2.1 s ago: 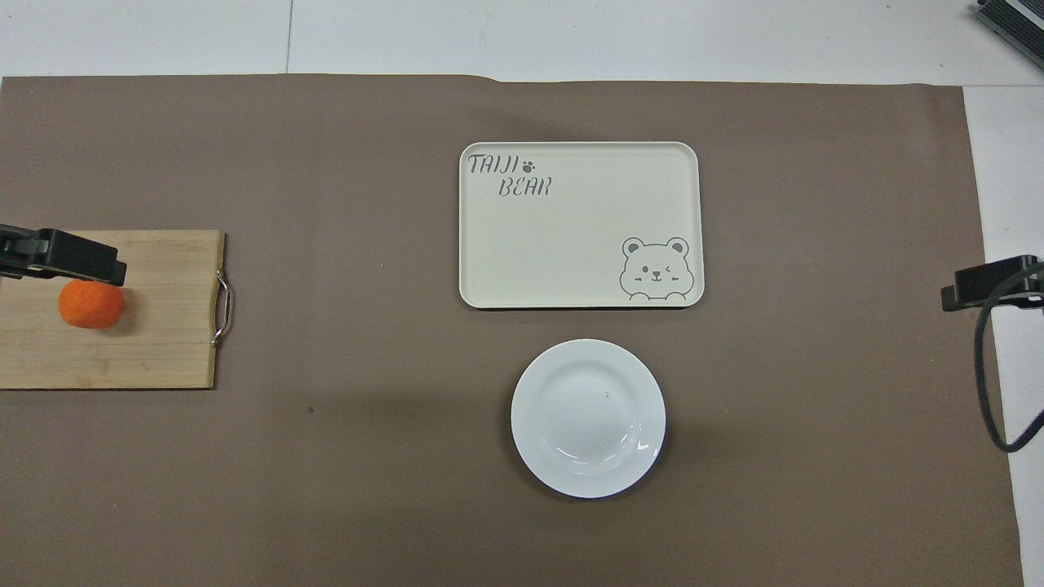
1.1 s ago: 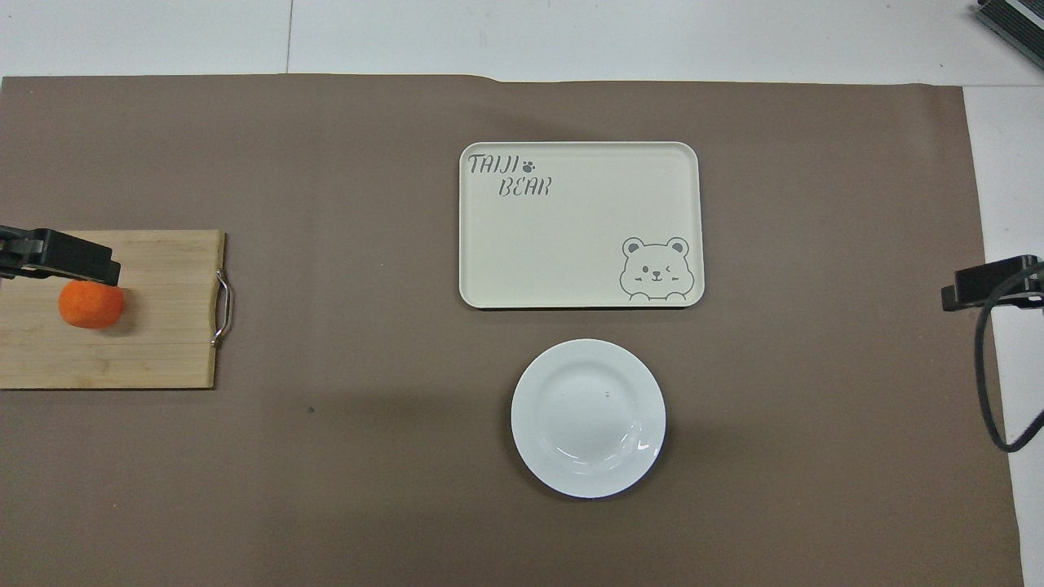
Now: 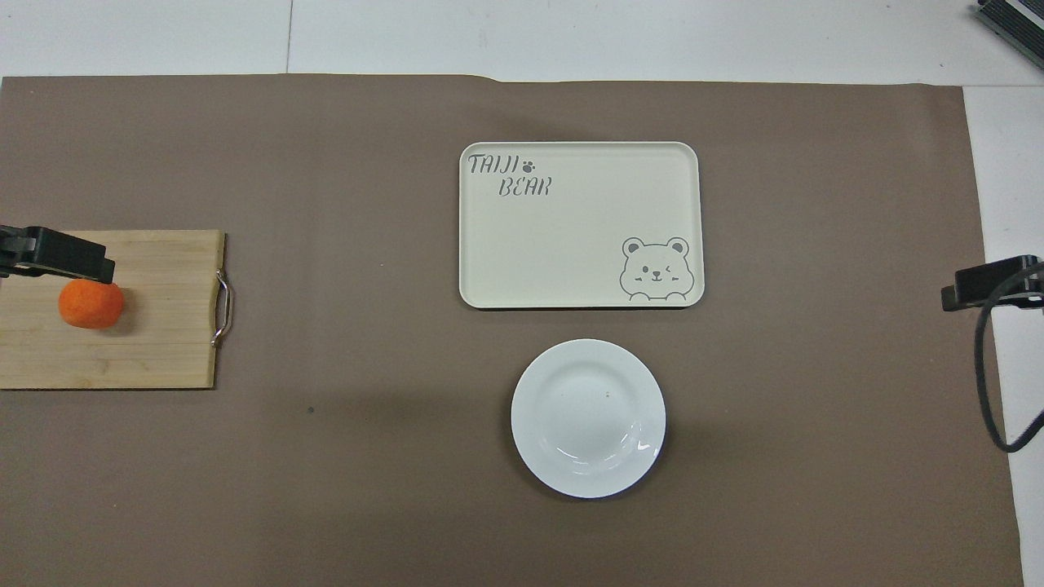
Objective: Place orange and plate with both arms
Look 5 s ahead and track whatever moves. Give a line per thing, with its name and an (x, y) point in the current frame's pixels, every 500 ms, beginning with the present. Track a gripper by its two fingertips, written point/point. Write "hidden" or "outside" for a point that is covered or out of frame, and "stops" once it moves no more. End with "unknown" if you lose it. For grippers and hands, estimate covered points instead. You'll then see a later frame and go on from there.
robot's left gripper: (103, 266)/(5, 260) (103, 266)/(6, 260) (102, 266)/(5, 260) (83, 250)/outside (73, 242)/outside (91, 249)/(23, 256) (112, 271)/(48, 277) (109, 283)/(42, 283) (117, 291)/(52, 291) (116, 294)/(59, 293) (106, 284)/(54, 282)

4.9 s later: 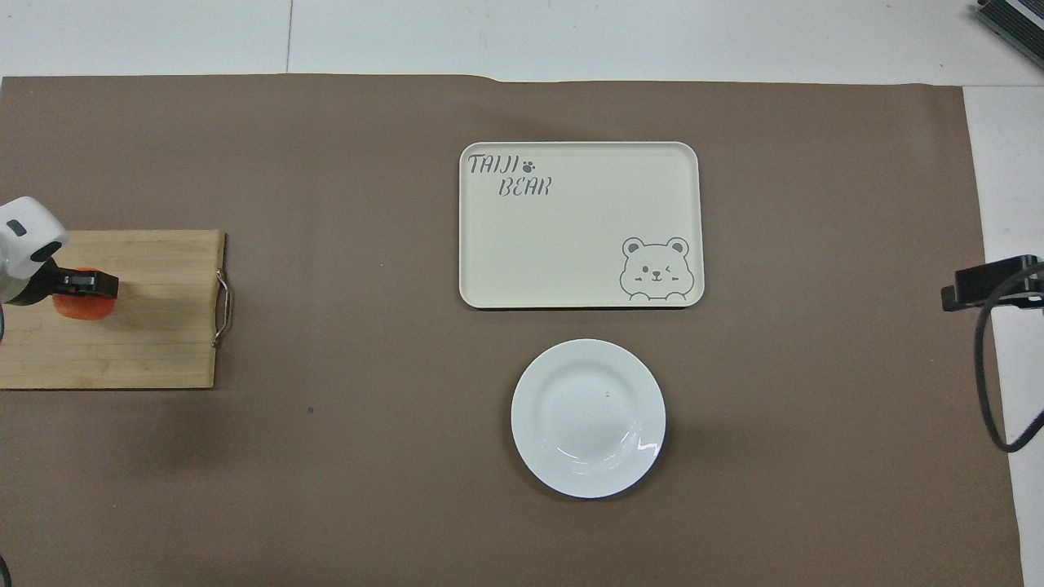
orange: (85, 295) (118, 276) (300, 319) (455, 364) hidden hidden hidden (595, 421) stops
robot's left gripper: (108, 287)/(56, 285) (139, 269)/(87, 263) (330, 311)/(278, 303) (480, 357)/(428, 344) (593, 396)/(545, 385) (628, 417)/(580, 406) (617, 407)/(555, 396) (473, 352)/(406, 348) (332, 270)/(259, 268) (259, 256)/(184, 248) (232, 249)/(155, 244)
robot's right gripper: outside/(952, 300) outside/(952, 300) outside/(958, 299) outside/(964, 299) outside/(961, 288) outside/(956, 298) (1041, 308)/(950, 301) (1000, 291)/(915, 286) (833, 288)/(770, 281) (733, 337)/(682, 332) (691, 384)/(648, 380)

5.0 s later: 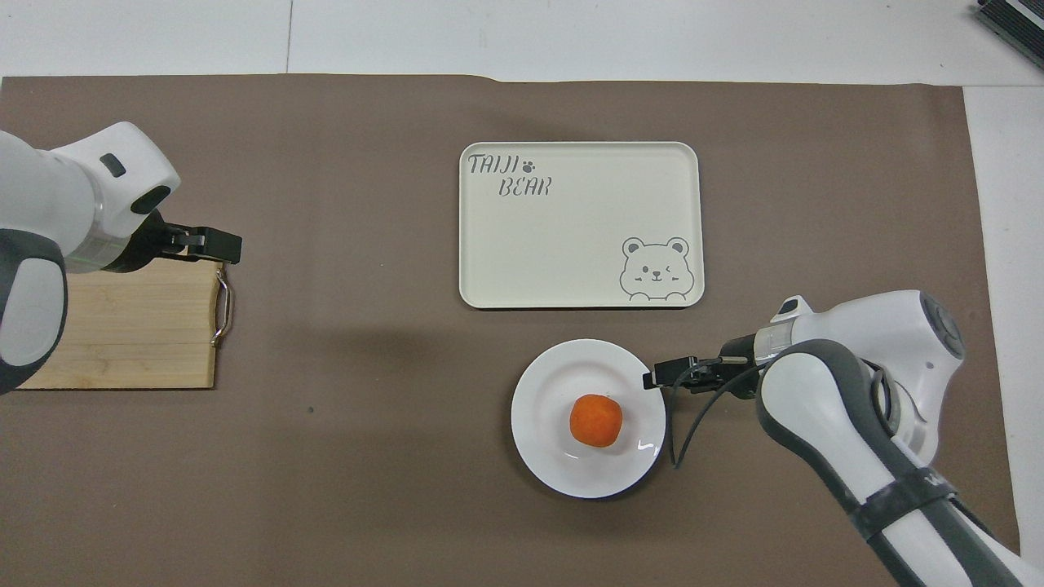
orange: (595, 421) (595, 421) (595, 421) (588, 414) (564, 397) (533, 375) (533, 314) (534, 269) (545, 208) (545, 216) (542, 219)
white plate: (587, 417) (587, 417) (587, 417) (579, 414) (574, 402) (573, 384) (568, 338) (574, 281) (578, 230) stops
robot's left gripper: (230, 249)/(153, 244) (173, 244)/(80, 236) (160, 244)/(64, 238) (159, 252)/(63, 246) (160, 257)/(67, 253) (153, 259)/(59, 256) (153, 259)/(59, 256) (152, 259)/(58, 256) stops
robot's right gripper: (689, 385)/(647, 381) (672, 412)/(632, 407) (662, 423)/(633, 419) (645, 421)/(639, 420) (638, 402)/(635, 401) (636, 379)/(634, 379) (632, 338)/(630, 337) (644, 284)/(643, 284) (643, 235)/(641, 234) stops

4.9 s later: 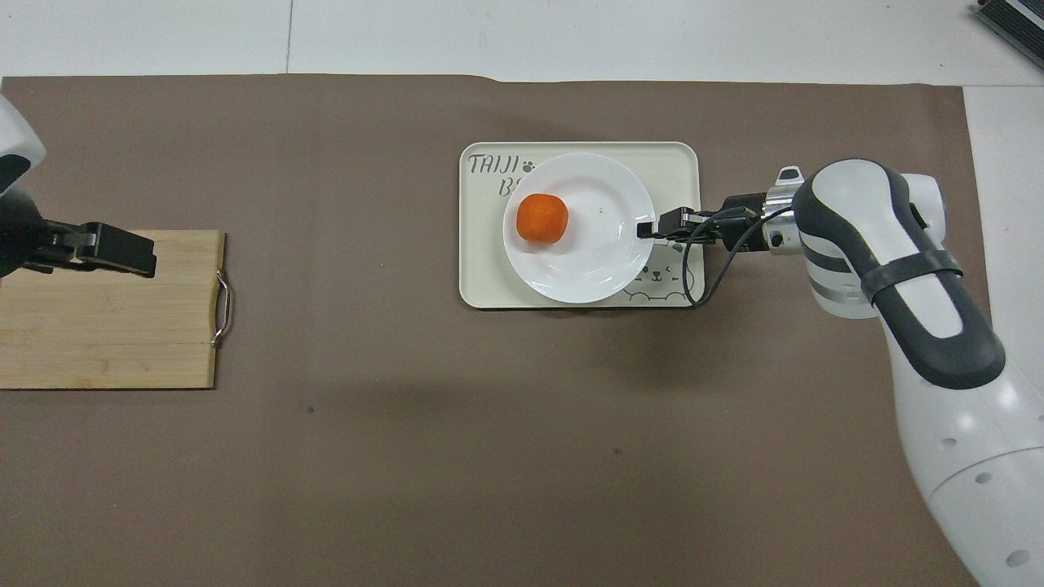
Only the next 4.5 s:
orange: (542, 218) (542, 225) (563, 218) (592, 207) stops
robot's right gripper: (641, 232)/(639, 231) (639, 236)/(638, 235) (660, 235)/(640, 232) (733, 207)/(690, 209) (809, 197)/(750, 200) (895, 250)/(827, 239) (939, 281)/(868, 263) (987, 291)/(910, 279) outside/(957, 289) (1041, 298)/(945, 295)

